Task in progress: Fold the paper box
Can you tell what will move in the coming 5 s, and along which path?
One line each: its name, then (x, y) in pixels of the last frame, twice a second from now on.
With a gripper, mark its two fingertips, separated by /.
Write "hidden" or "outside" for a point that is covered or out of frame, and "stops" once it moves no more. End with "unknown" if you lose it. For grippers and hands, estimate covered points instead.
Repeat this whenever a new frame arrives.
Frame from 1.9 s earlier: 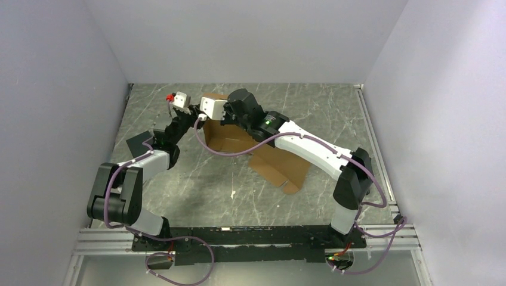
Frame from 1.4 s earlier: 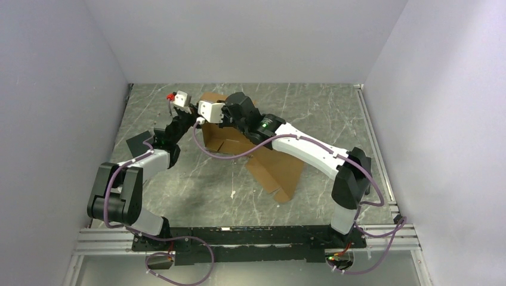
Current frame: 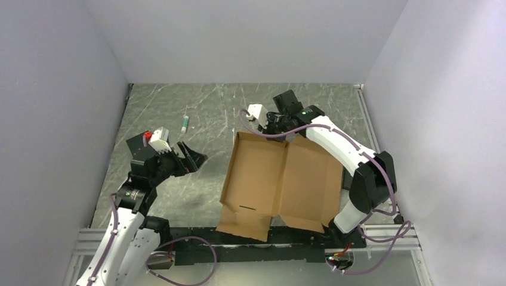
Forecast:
brown cardboard box: (280, 185) (279, 186) (278, 186) (271, 186) (264, 184) (258, 181) (257, 180) (259, 180) (260, 180) (264, 176) (263, 174)
robot's left gripper: (190, 160)/(206, 156) (199, 170)/(212, 163) (205, 170)/(218, 162) (209, 162)/(221, 153) (210, 164)/(223, 156) (209, 160)/(222, 153) (204, 147)/(220, 143) (227, 110)/(236, 125) (258, 135)/(257, 149) (255, 142)/(255, 146) (247, 140)/(247, 140)
robot's right gripper: (267, 139)/(267, 138) (266, 143)/(266, 142) (263, 146)/(264, 145) (257, 148)/(258, 146) (252, 152)/(255, 146) (248, 144)/(248, 143) (247, 141)/(254, 126) (273, 151)/(277, 129) (289, 149)/(295, 130) stops

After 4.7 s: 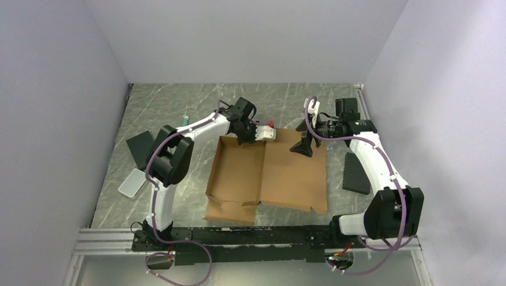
brown cardboard box: (266, 174) (262, 159) (247, 150) (242, 147) (238, 147) (236, 153) (236, 153) (236, 153) (232, 156) (226, 161) (223, 166)
green and white glue stick: (185, 123) hidden hidden hidden hidden hidden hidden (182, 123) (177, 124) (168, 126) (162, 127)
robot's left gripper: (253, 143)/(253, 143) (237, 130)/(237, 130) (212, 136)/(212, 136) (203, 147)/(203, 147) (201, 161)/(201, 161) (200, 165)/(200, 165) (196, 166)/(207, 163) (226, 154)/(232, 154) (244, 163)/(248, 163) (248, 164)/(251, 164) (249, 163)/(252, 163)
robot's right gripper: (290, 149)/(296, 130) (293, 151)/(298, 130) (294, 148)/(299, 128) (290, 149)/(297, 131) (281, 151)/(290, 138) (280, 159)/(290, 151) (282, 156)/(287, 153) (285, 152)/(286, 152) (281, 147)/(281, 147) (271, 152)/(271, 151) (264, 158)/(266, 156)

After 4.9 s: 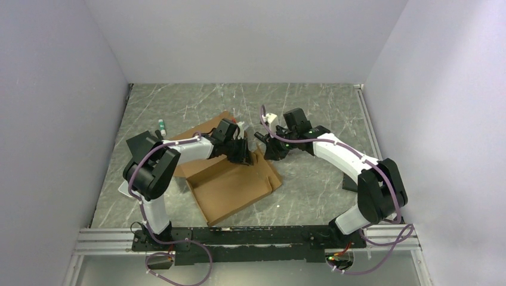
brown cardboard box: (223, 166) (224, 166) (229, 162) (233, 158) (236, 154) (234, 151) (233, 147) (234, 149) (236, 150) stops
robot's left gripper: (249, 163)/(252, 163) (249, 163)/(252, 163) (241, 157)/(250, 158) (200, 162)/(218, 158) (182, 168)/(197, 155) (191, 158)/(192, 156) (191, 149)/(191, 149) (194, 147)/(194, 147) stops
robot's right gripper: (264, 158)/(266, 156) (268, 159)/(275, 152) (276, 161)/(279, 159) (284, 149)/(284, 149) (288, 148)/(288, 147) (288, 148)/(288, 147) (280, 144)/(280, 143) (273, 149)/(274, 148) (267, 159)/(272, 151) (269, 160)/(274, 154) (289, 154)/(294, 151)

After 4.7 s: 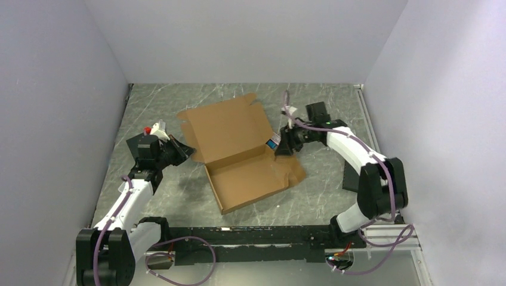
robot's left gripper: (195, 149)/(195, 149) (195, 149)/(195, 149) (195, 149)/(195, 149) (195, 147)/(195, 147) (195, 154)/(198, 151) (197, 144)/(203, 138) (228, 144)/(234, 135) (244, 139)/(250, 130) (256, 138)/(259, 134) (258, 139)/(258, 139) (256, 140)/(256, 140)
robot's right gripper: (275, 153)/(280, 149) (290, 159)/(295, 156) (293, 162)/(293, 161) (288, 153)/(289, 153) (288, 143)/(288, 143) (283, 142)/(284, 142) (279, 148)/(279, 148) (277, 149)/(277, 149) (275, 151)/(275, 151) (270, 159)/(275, 149) (274, 156)/(284, 146)

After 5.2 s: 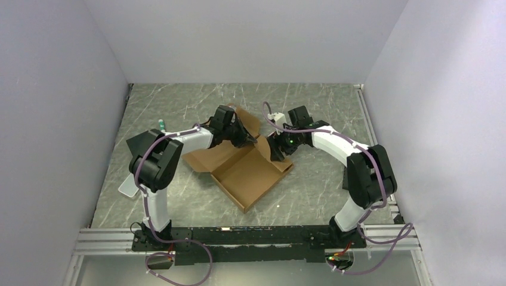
brown cardboard box: (236, 157) (236, 157) (236, 155) (236, 153) (235, 152) (234, 150) (231, 145) stops
robot's left gripper: (256, 141)/(256, 141) (255, 142)/(257, 141) (240, 136)/(252, 132) (204, 171)/(220, 163) (193, 173)/(201, 157) (198, 152)/(198, 152) stops
robot's right gripper: (271, 159)/(281, 150) (274, 157)/(280, 152) (279, 152)/(279, 152) (280, 151)/(280, 151) (279, 151)/(280, 151) (278, 152)/(279, 151) (272, 157)/(276, 154) stops

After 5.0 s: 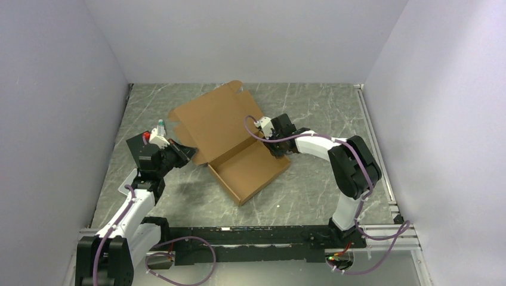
small clear plastic jar: hidden hidden (289, 149) (290, 149) (290, 148) (289, 146) (289, 145) (289, 145) (290, 145) (281, 153) (266, 166)
robot's right gripper: (272, 154)/(276, 150) (272, 154)/(276, 149) (271, 153)/(277, 147) (272, 148)/(273, 147) (272, 143)/(283, 131) (287, 155)/(292, 135) (290, 152)/(285, 133) (292, 154)/(288, 137) (292, 155)/(291, 143) (280, 159)/(278, 146) (265, 171)/(262, 159)

